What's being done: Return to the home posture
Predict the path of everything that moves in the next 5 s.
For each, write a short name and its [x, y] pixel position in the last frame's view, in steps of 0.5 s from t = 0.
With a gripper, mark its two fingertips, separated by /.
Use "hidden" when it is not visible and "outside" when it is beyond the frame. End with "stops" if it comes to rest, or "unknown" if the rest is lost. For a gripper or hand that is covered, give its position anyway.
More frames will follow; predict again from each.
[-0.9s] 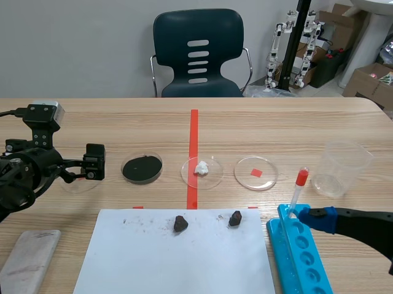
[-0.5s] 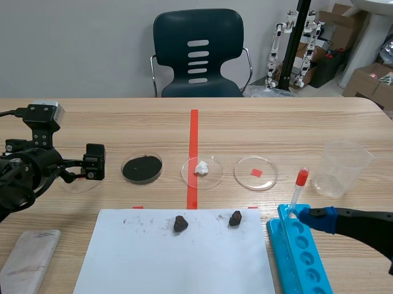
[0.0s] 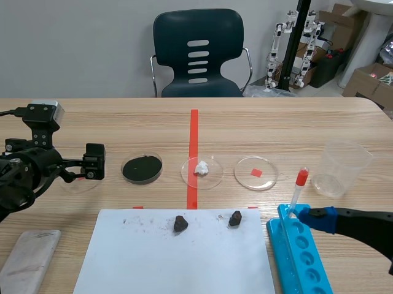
robot's left gripper: [53, 149]/[99, 150] [40, 139]/[91, 147] [42, 150]/[103, 178] [23, 175]/[95, 223] [4, 179]/[81, 232] [2, 182]/[80, 236] stops

